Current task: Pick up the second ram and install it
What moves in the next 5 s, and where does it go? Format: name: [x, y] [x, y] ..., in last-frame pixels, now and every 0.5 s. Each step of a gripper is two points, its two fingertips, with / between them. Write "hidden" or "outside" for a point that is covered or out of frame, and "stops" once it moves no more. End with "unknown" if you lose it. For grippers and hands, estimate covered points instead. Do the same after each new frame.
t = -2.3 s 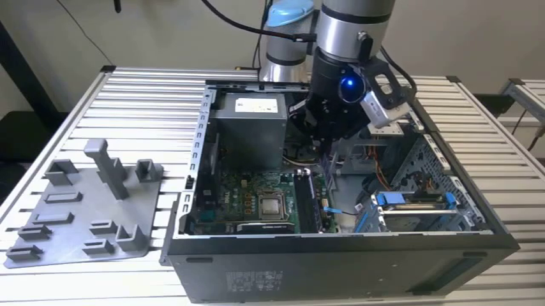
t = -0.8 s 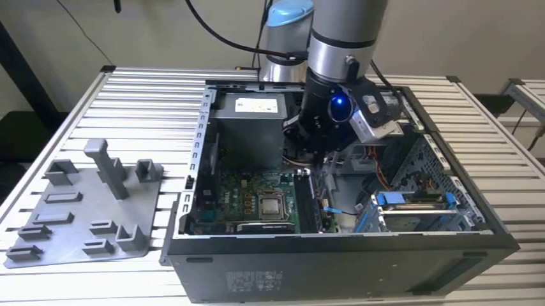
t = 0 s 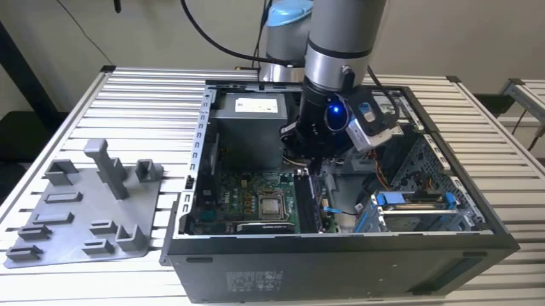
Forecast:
RAM stick: [317, 190] [313, 193] [310, 195] [309, 197] [308, 199] [307, 200] stops
gripper: [314, 171]/[312, 171] [309, 175]/[306, 175] [307, 179]/[304, 179] [306, 184]/[304, 184] [306, 187]/[304, 187] [305, 190]/[303, 190] [305, 190]/[303, 190] [305, 191]/[303, 191] stops

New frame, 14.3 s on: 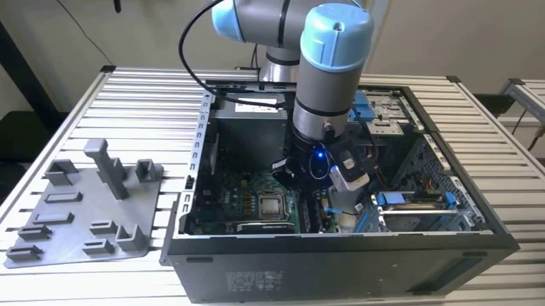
gripper: [305, 198]/[302, 198] [307, 196]/[301, 196] [309, 189]/[302, 189] [310, 186]/[303, 186] stops

